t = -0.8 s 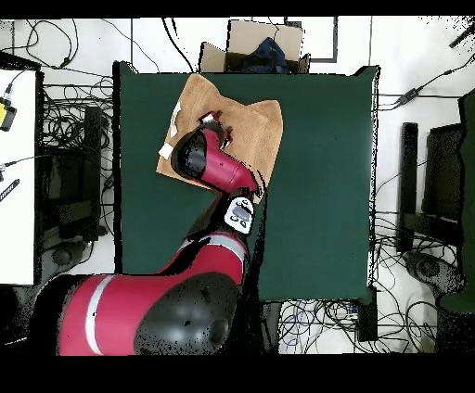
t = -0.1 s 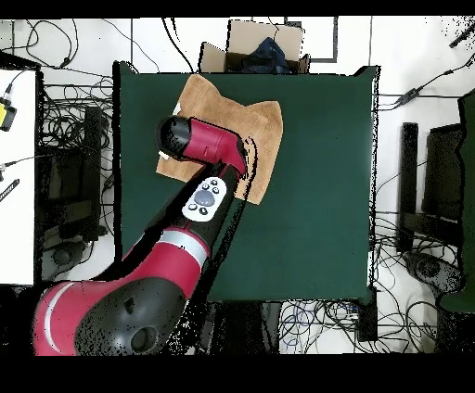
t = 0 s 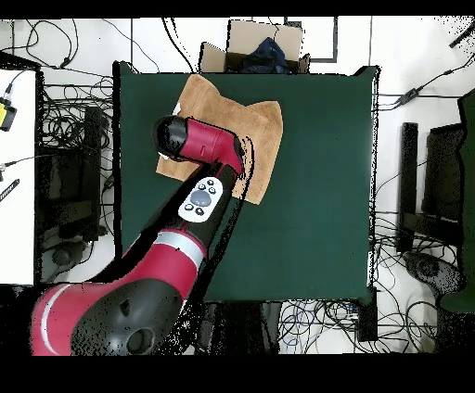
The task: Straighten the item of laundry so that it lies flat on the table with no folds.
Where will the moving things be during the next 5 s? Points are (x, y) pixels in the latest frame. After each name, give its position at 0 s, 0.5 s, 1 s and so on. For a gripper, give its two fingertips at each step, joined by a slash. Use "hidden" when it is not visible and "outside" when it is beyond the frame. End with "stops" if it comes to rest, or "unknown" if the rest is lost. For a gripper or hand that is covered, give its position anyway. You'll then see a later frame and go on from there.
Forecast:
tan towel: (222, 141) (222, 141) (222, 141) (222, 141) (222, 141) (222, 141) (222, 141) (222, 141) (222, 142) (224, 149) (225, 154)
red two-finger gripper: (192, 125)/(202, 141) (193, 128)/(203, 144) (201, 130)/(211, 147) (209, 132)/(219, 148) (213, 132)/(223, 148) (216, 132)/(226, 148) (218, 133)/(229, 149) (218, 136)/(229, 151) (213, 142)/(224, 156) (218, 161)/(229, 175) (221, 174)/(233, 187)

